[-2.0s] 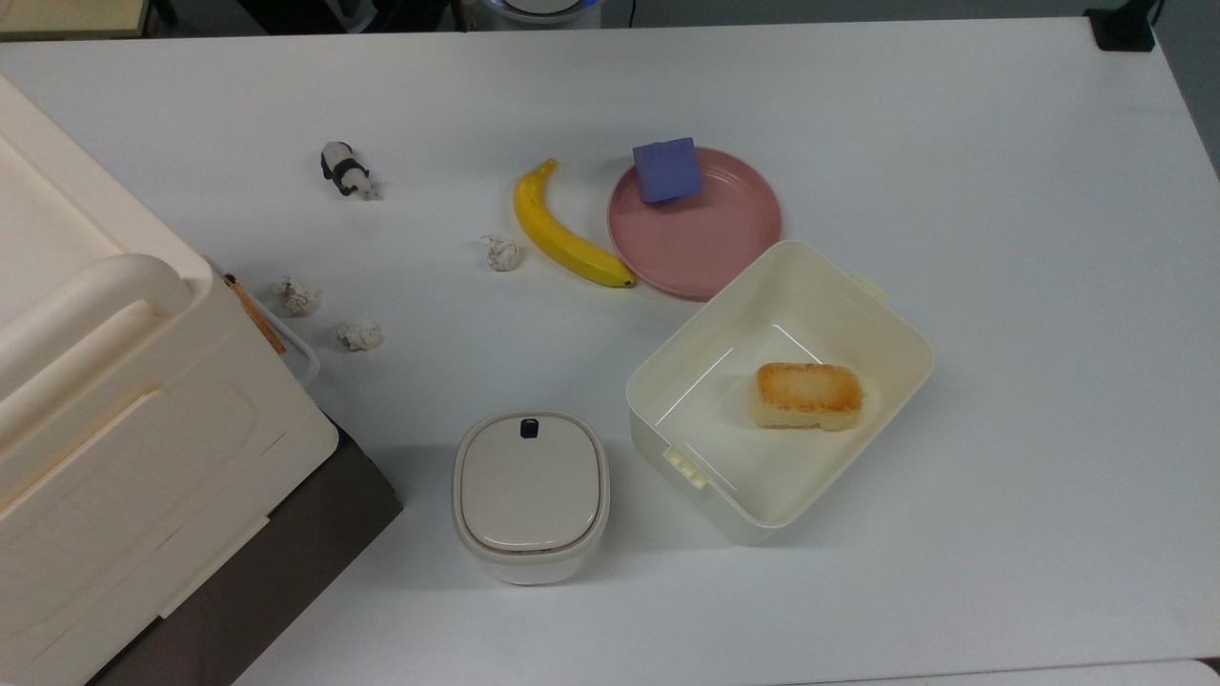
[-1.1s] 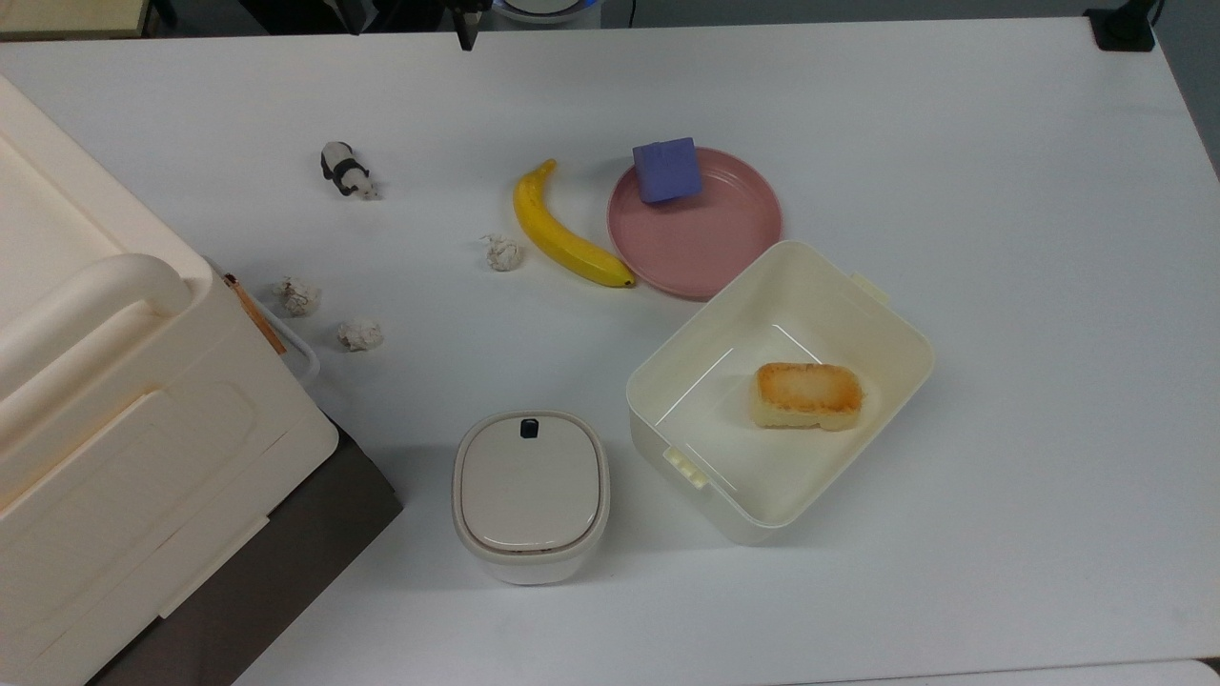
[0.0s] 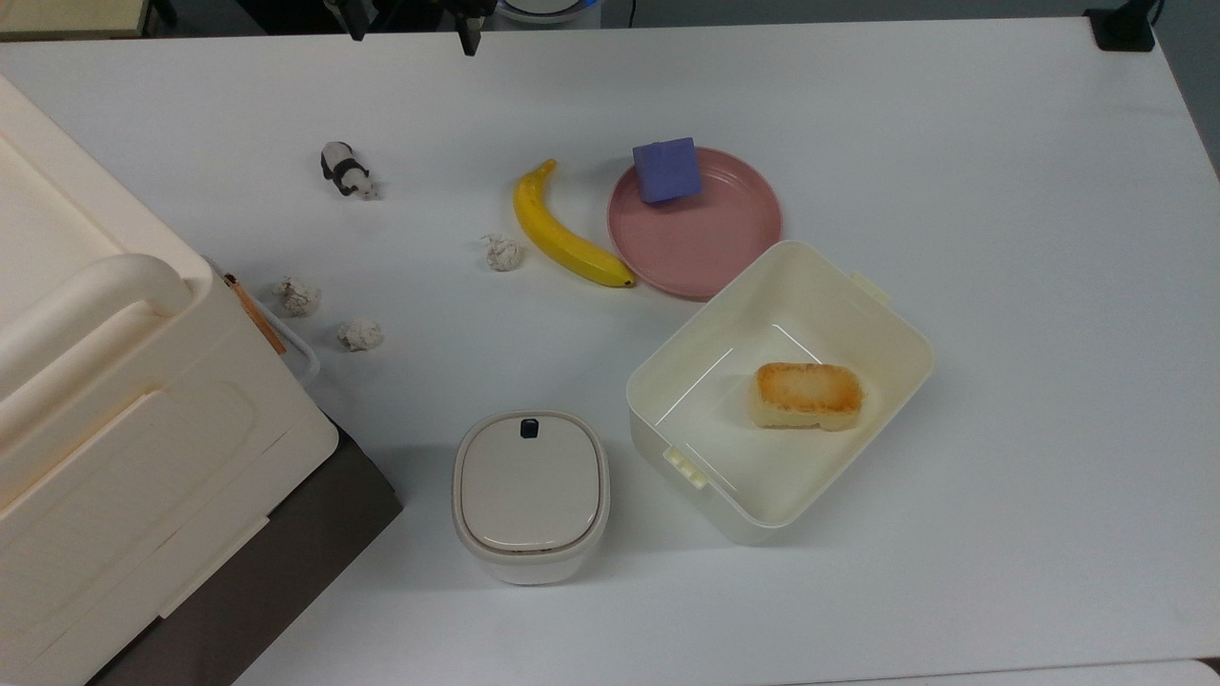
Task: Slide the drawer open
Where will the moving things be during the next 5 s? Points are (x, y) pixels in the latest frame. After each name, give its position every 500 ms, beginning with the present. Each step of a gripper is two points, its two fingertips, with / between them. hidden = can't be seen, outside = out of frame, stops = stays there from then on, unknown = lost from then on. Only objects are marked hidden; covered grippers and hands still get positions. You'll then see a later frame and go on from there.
gripper: (368, 36)/(466, 48) (368, 37)/(466, 49) (367, 37)/(465, 49) (367, 37)/(465, 49) (367, 37)/(465, 50) (342, 86)/(444, 93) (304, 186)/(404, 185) (282, 208)/(378, 188) (236, 263)/(318, 218) (236, 290)/(315, 244) (228, 292)/(308, 247)

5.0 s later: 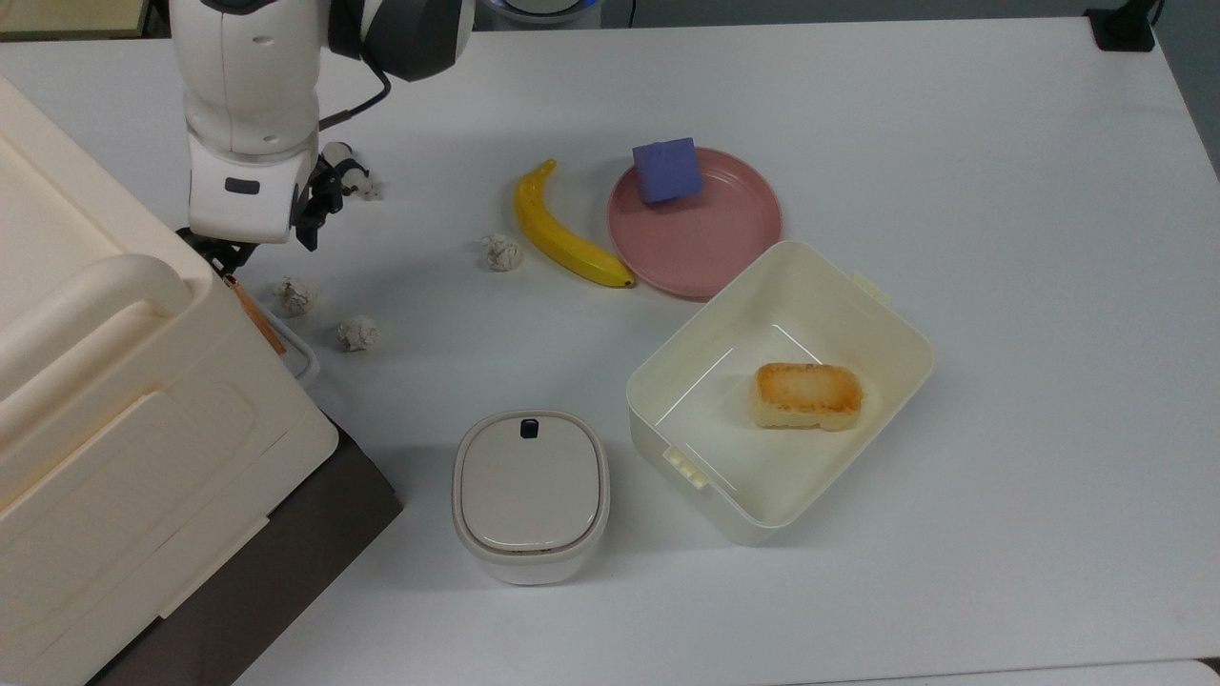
wooden drawer with white handle: (179, 389) (179, 389) (206, 365) (237, 338) (278, 307) stops
gripper: (228, 292)/(308, 247) (245, 297)/(326, 255) (274, 284)/(352, 239) (308, 257)/(384, 211) (356, 223)/(427, 172) (358, 188)/(435, 137) (330, 106)/(430, 91) (293, 43)/(396, 53) (314, 32)/(417, 44) (321, 33)/(420, 44) (327, 38)/(427, 48)

